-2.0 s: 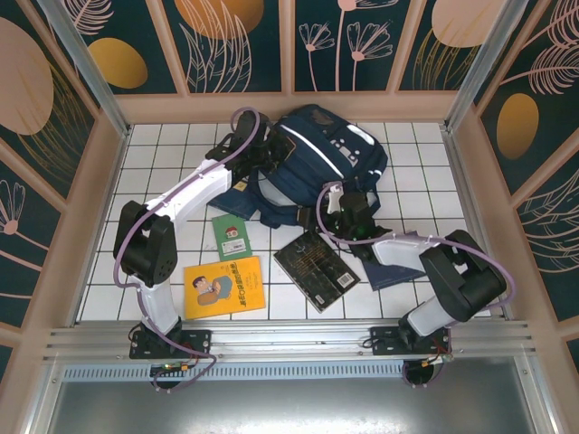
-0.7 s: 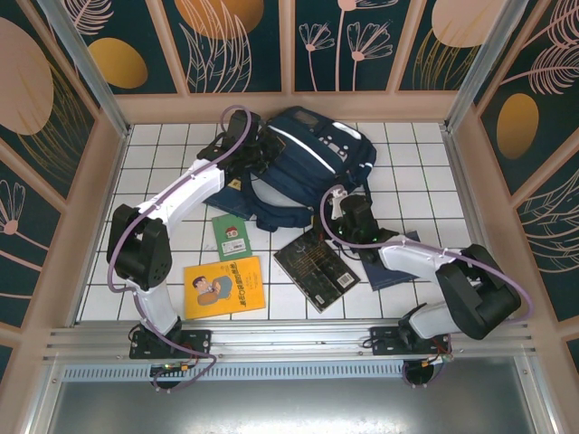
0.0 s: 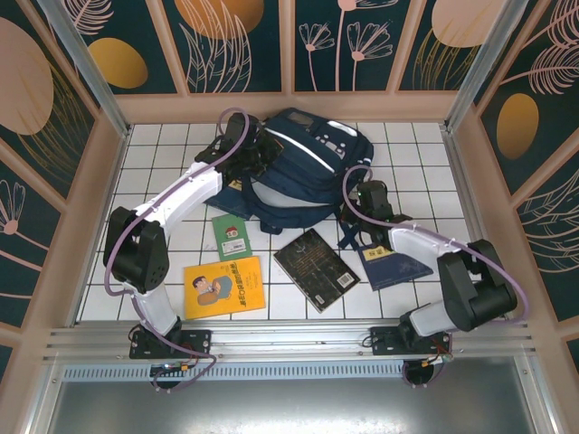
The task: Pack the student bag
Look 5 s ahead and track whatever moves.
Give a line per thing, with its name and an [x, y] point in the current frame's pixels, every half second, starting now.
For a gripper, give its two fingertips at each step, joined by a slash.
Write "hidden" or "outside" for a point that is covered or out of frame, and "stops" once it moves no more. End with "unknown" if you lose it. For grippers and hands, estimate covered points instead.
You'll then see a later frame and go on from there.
yellow book: [224, 288] [224, 288] [224, 288] [224, 288] [224, 288] [224, 288] [228, 271] [231, 254] [239, 242] [253, 238] [259, 241]
small green book: [232, 238] [232, 238] [232, 238] [232, 238] [232, 238] [232, 238] [234, 232] [237, 225] [243, 218] [254, 209] [256, 206]
blue notebook with yellow label: [233, 195] [233, 195] [233, 195] [233, 195] [233, 195] [233, 195] [232, 192] [231, 189] [229, 186] stops
robot's left gripper: [276, 149]/[277, 149] [290, 152]/[290, 152] [276, 169]/[291, 160] [185, 240]/[210, 223] [179, 289]/[203, 268] [184, 295]/[206, 275] [185, 294]/[205, 276] [184, 264]/[208, 244] [188, 240]/[212, 219] [221, 263]/[231, 238] [226, 255]/[229, 236]
robot's right gripper: [347, 208]/[347, 208] [358, 190]/[359, 190] [365, 174]/[377, 180] [271, 220]/[286, 216] [245, 269]/[257, 261] [249, 268]/[264, 261] [246, 270]/[252, 269] [250, 259]/[251, 259] [265, 216]/[265, 216] [274, 225]/[274, 225] [284, 233]/[284, 233]

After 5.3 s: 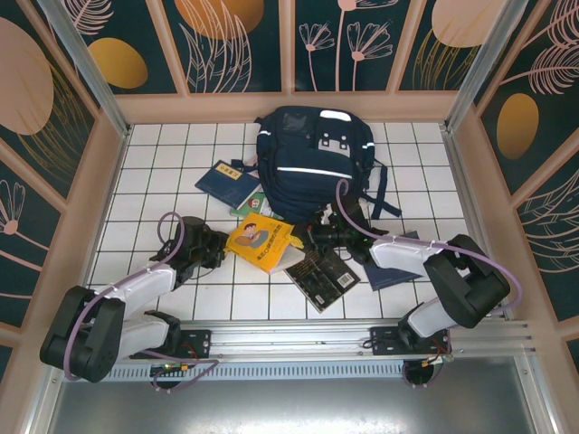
yellow book: [262, 242] [261, 239] [255, 214] [254, 209] [251, 201] [253, 196] [283, 197] [332, 203] [380, 208] [392, 212] [387, 210]
robot's left gripper: [227, 244]/[228, 239] [222, 229]/[222, 226] [216, 206]/[216, 203] [213, 200]/[214, 197] [212, 193]/[212, 190] [213, 196]/[213, 193] [218, 197]/[218, 194] [221, 190]/[231, 173] [279, 160]/[303, 164] [298, 152]/[320, 162] [309, 166]/[323, 169]
robot's right gripper: [287, 236]/[287, 236] [298, 232]/[310, 247] [289, 217]/[301, 242] [283, 201]/[296, 225] [275, 213]/[282, 240] [275, 199]/[276, 214] [276, 199]/[278, 203] [309, 190]/[312, 193] [407, 194]/[409, 198] [403, 218]/[404, 222] [396, 207]/[398, 211]

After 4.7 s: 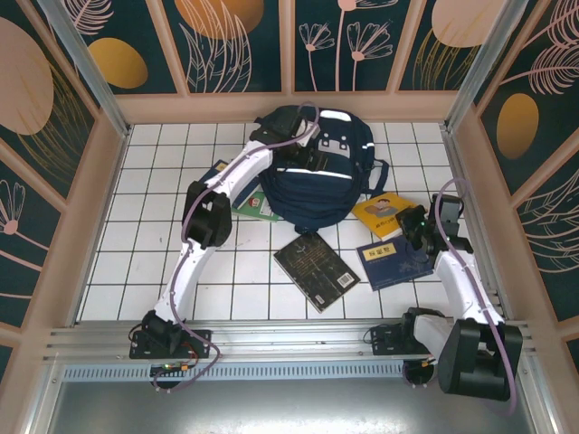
navy backpack: [315, 167] [311, 167] [308, 166] [306, 165] [306, 165] [308, 156] [310, 149] [314, 150] [318, 151] [324, 150] [330, 149]
yellow book: [387, 214] [386, 207] [385, 199] [384, 199] [394, 193] [399, 186] [397, 175] [413, 171] [394, 168] [348, 161] hidden
blue notebook with yellow label: [228, 184] [228, 184] [228, 184] [226, 185] [225, 185] [223, 189] [221, 191] [221, 192] [221, 192] [220, 193] [216, 195]
pink pouch: hidden hidden hidden hidden hidden [273, 177] [273, 177] [273, 178] [273, 180] [273, 184] [273, 190]
robot's left gripper: [300, 156]/[320, 163] [314, 173]/[325, 174] [319, 181]/[328, 183] [313, 179]/[316, 180] [316, 159]/[317, 160] [303, 102]/[304, 102] [314, 99]/[314, 99] [317, 97]/[317, 97] [319, 99]/[319, 99] [326, 97]/[326, 97] [331, 96]/[332, 96]
robot's right gripper: [399, 216]/[401, 220] [396, 203]/[398, 207] [396, 198]/[397, 201] [396, 197]/[397, 201] [406, 194]/[407, 197] [414, 192]/[416, 196] [399, 170]/[401, 174] [426, 179]/[429, 183] [411, 163]/[413, 167] [366, 166]/[367, 170] [340, 149]/[342, 153]

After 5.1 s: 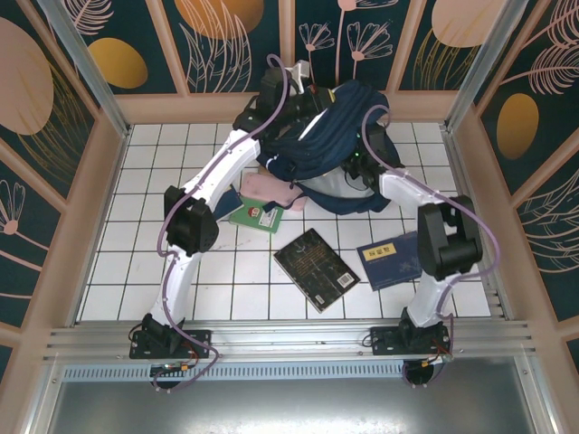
navy backpack: [331, 149] [327, 143] [324, 143] [324, 151] [324, 159] [325, 166] stops
robot's left gripper: [329, 95]/[329, 94] [309, 82]/[309, 82] [309, 84]/[309, 84] [330, 106]/[331, 106] [308, 134]/[323, 129] [261, 241]/[276, 230] [269, 259]/[282, 246] [275, 261]/[288, 248] [282, 251]/[291, 240] [287, 252]/[296, 243] [286, 248]/[290, 245]
robot's right gripper: [337, 149]/[339, 153] [337, 145]/[342, 151] [330, 120]/[349, 135] [369, 148]/[389, 164] [361, 188]/[380, 202] [334, 241]/[357, 249] [323, 250]/[346, 256] [317, 253]/[341, 259] stops

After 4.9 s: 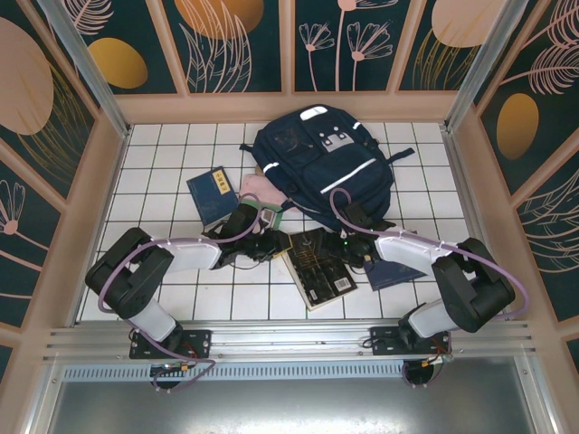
black book: [318, 269] [318, 269] [318, 269] [311, 261] [308, 258] [307, 250] [307, 244] [308, 237] [308, 224] [308, 212] [308, 210]
robot's left gripper: [287, 249]/[292, 245] [288, 248]/[295, 244] [292, 246]/[293, 246] [292, 237]/[293, 237] [294, 235]/[294, 235] [295, 229]/[296, 229] [295, 225]/[295, 225] [265, 216]/[284, 212] [282, 232]/[297, 224] [297, 214]/[301, 204] [291, 213]/[297, 201]
robot's right gripper: [318, 253]/[341, 260] [318, 253]/[341, 260] [318, 253]/[341, 260] [321, 246]/[344, 258] [321, 246]/[334, 257] [318, 243]/[330, 252] [318, 248]/[321, 250] [325, 240]/[326, 241] [321, 229]/[322, 230] [324, 216]/[324, 217] [327, 217]/[327, 219]

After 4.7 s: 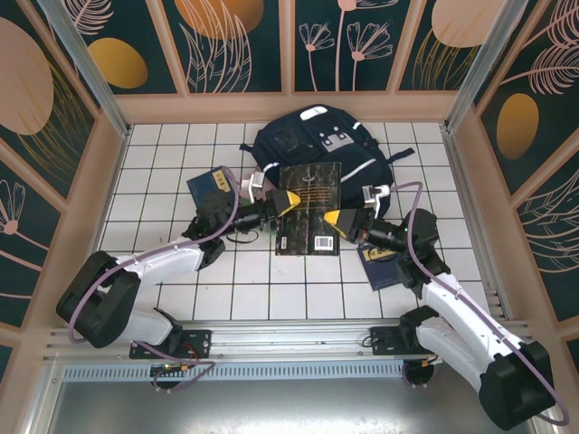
black book: [308, 209] [308, 211] [308, 212] [296, 203] [275, 181] [286, 182] [291, 179] [343, 188] [410, 195] [419, 193] [414, 193]
robot's left gripper: [296, 210]/[299, 200] [295, 213]/[299, 200] [297, 203]/[297, 197] [286, 202]/[287, 200] [257, 180]/[256, 178] [272, 182]/[271, 180] [273, 181]/[272, 178] [280, 168]/[288, 158] [347, 150]/[369, 153] [339, 167]/[356, 167] [351, 176]/[361, 176]
robot's right gripper: [326, 216]/[326, 217] [327, 216]/[327, 217] [326, 221]/[327, 222] [328, 211]/[332, 220] [332, 204]/[331, 215] [313, 191]/[313, 199] [308, 191]/[309, 194] [356, 190]/[358, 192] [416, 208]/[419, 211] stops

